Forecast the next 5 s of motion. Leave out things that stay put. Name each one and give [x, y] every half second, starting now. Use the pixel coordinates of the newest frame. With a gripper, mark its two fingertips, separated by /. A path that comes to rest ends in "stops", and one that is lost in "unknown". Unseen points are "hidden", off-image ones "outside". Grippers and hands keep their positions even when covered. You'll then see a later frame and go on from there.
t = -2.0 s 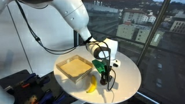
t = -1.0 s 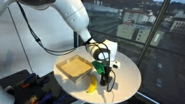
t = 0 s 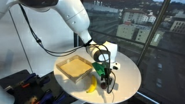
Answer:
gripper: [106, 87]/[102, 81] [107, 87]/[102, 79] [108, 86]/[103, 79] [109, 84]/[104, 77] [110, 81]/[105, 74] [111, 79]/[106, 72] [111, 76]/[105, 69] [109, 72]/[103, 65] [107, 69]/[100, 62] [106, 67]/[99, 60] [104, 64]/[98, 58]

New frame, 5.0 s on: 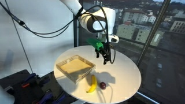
gripper: [104, 64]/[98, 58] [102, 61]/[96, 55] [100, 58]/[93, 52] [97, 56]/[90, 50] [93, 55]/[85, 49] [90, 55]/[82, 49] [89, 55]/[82, 49] [89, 54]/[81, 49] [87, 51]/[80, 46] [87, 48]/[79, 43] [85, 43]/[77, 39]

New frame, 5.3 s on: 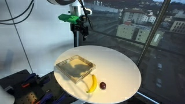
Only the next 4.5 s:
gripper: [84, 41]/[76, 38] [81, 39]/[72, 36] [77, 37]/[68, 34] [74, 35]/[65, 32] [71, 35]/[63, 31] [68, 34]/[61, 31] [69, 33]/[61, 29] stops

